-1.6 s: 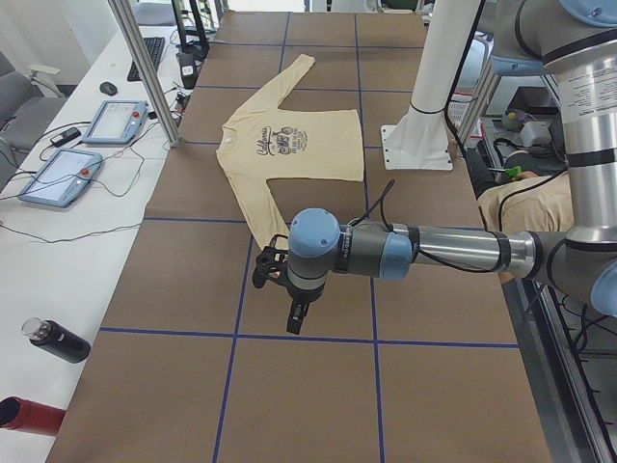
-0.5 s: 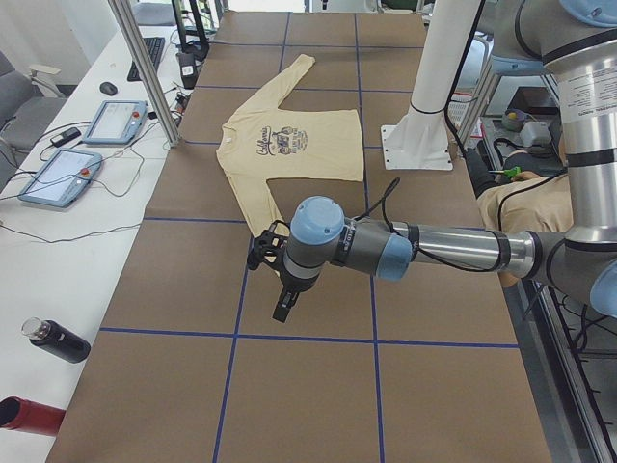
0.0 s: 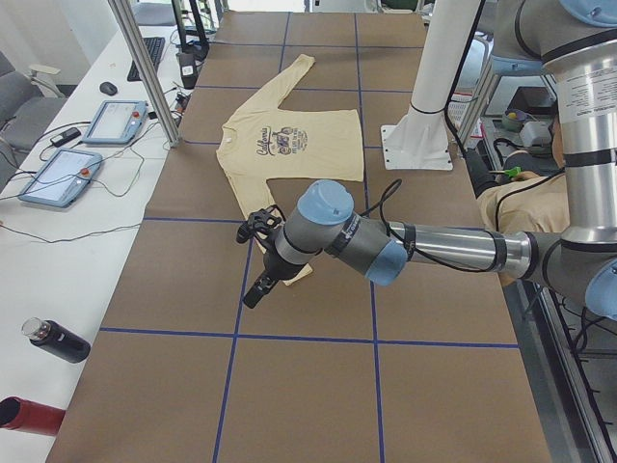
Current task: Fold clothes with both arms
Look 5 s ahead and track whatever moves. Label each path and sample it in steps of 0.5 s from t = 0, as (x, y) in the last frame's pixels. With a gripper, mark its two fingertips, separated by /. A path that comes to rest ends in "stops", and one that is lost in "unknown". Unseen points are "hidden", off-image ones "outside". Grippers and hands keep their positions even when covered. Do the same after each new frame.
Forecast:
robot's left gripper: (247, 304)/(270, 279) (206, 268)/(234, 248) (203, 257)/(231, 236) (205, 257)/(232, 236) (207, 259)/(234, 238) (208, 261)/(236, 240) stops
robot's right gripper: (317, 6)/outside (311, 2)/outside (306, 7)/outside (307, 17)/(305, 10) (302, 33)/(301, 26) (302, 48)/(301, 41) (302, 55)/(302, 48) (303, 58)/(302, 53) (301, 61)/(301, 56) (301, 58)/(301, 58) (296, 52)/(296, 52)

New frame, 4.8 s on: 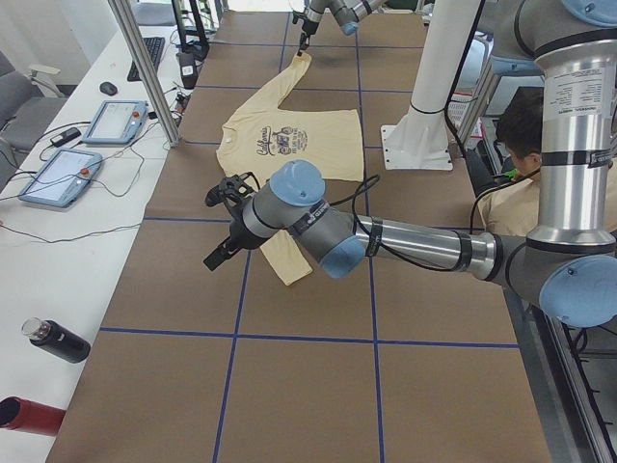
robot's left gripper: (210, 265)/(237, 244) (211, 266)/(238, 245) (211, 267)/(238, 246) (213, 269)/(239, 247) (215, 273)/(241, 250) (215, 274)/(241, 251) (215, 271)/(241, 249) (225, 251)/(251, 232) (244, 249)/(263, 229) (260, 269)/(275, 247) (271, 280)/(279, 262)
robot's right gripper: (299, 56)/(299, 56) (289, 45)/(289, 45) (267, 63)/(267, 63) (247, 83)/(247, 83) (246, 115)/(246, 115) (246, 134)/(248, 131) (240, 133)/(254, 120) (245, 104)/(255, 90) (271, 64)/(274, 52) (294, 34)/(292, 23) (309, 16)/(305, 7)

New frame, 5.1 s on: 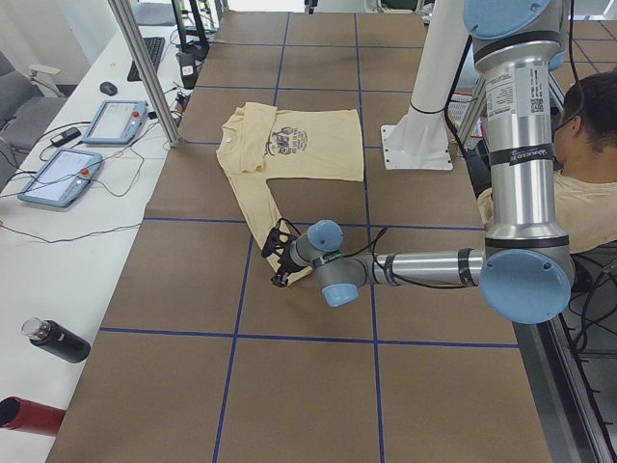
yellow long-sleeve shirt: (282, 157) (282, 157) (282, 157) (282, 157) (282, 157) (282, 157) (282, 156) (282, 155) (284, 152) (285, 148) (286, 144)
robot's left gripper: (273, 280)/(279, 263) (279, 282)/(283, 268) (281, 285)/(286, 271) (283, 286)/(288, 273) (284, 287)/(288, 276) (286, 284)/(288, 278) (290, 279)/(290, 279) (289, 251)/(289, 251) (268, 186)/(268, 186) (262, 128)/(262, 128) (258, 98)/(258, 98)

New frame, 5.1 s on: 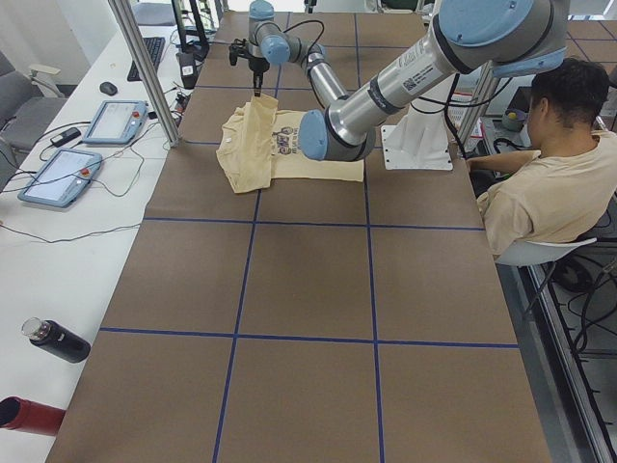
robot's left gripper: (257, 97)/(257, 97) (257, 94)/(257, 94) (260, 93)/(261, 83) (264, 100)/(269, 85) (278, 127)/(288, 111) (297, 150)/(307, 133) (334, 167)/(340, 149) (351, 178)/(354, 162) (353, 180)/(355, 168) (358, 181)/(359, 173) (359, 183)/(359, 176)
robot's right gripper: (310, 14)/(306, 4) (310, 14)/(306, 5) (309, 15)/(305, 6) (306, 15)/(304, 7) (310, 30)/(309, 23) (326, 56)/(327, 49) (342, 76)/(344, 67) (346, 79)/(347, 70) stops

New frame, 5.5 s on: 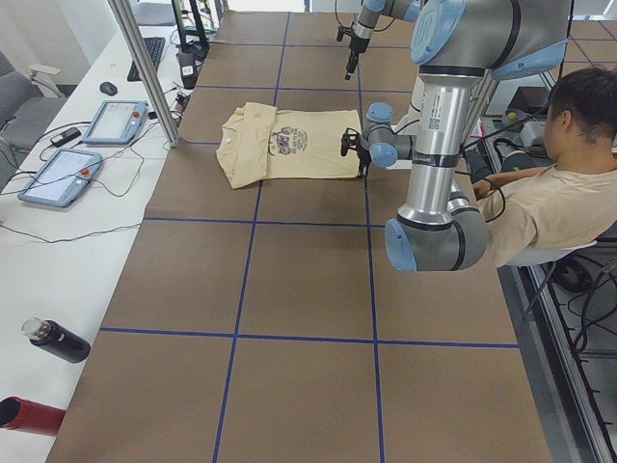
yellow long-sleeve shirt: (286, 145) (286, 145) (286, 145) (286, 145) (286, 145) (286, 144) (286, 144) (286, 143) (299, 142) (318, 141) (319, 144)
robot's left gripper: (359, 177)/(359, 177) (359, 175)/(359, 175) (359, 173)/(359, 173) (359, 173)/(359, 173) (359, 173)/(359, 173) (359, 172)/(359, 172) (359, 172)/(359, 171) (359, 170)/(359, 170) (363, 157)/(363, 156) (392, 128)/(392, 127) (398, 129)/(398, 128)
robot's right gripper: (346, 80)/(347, 71) (346, 87)/(348, 78) (348, 102)/(350, 93) (353, 110)/(354, 105) (352, 113)/(352, 107) (351, 114)/(352, 109) (352, 116)/(353, 111) (352, 114)/(353, 113) (353, 104)/(353, 104) (375, 82)/(375, 82) (376, 77)/(376, 76)

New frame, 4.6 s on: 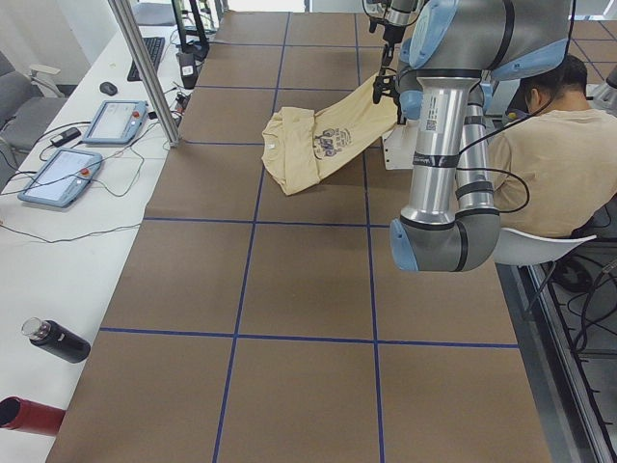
yellow long-sleeve shirt: (324, 141) (318, 145) (311, 149) (307, 150) stops
robot's left gripper: (399, 124)/(399, 123) (390, 135)/(390, 134) (349, 144)/(349, 144) (319, 140)/(319, 140) (297, 150)/(297, 149) (283, 163)/(283, 163) (274, 167)/(274, 167) (266, 169)/(271, 158) (280, 177)/(287, 160) (315, 191)/(319, 172) (336, 185)/(338, 172)
robot's right gripper: (381, 76)/(381, 75) (368, 83)/(368, 83) (334, 90)/(334, 90) (309, 84)/(310, 83) (290, 92)/(291, 91) (278, 102)/(279, 102) (272, 103)/(275, 99) (270, 101)/(277, 90) (277, 91)/(281, 81) (284, 80)/(285, 72) (284, 78)/(285, 69)

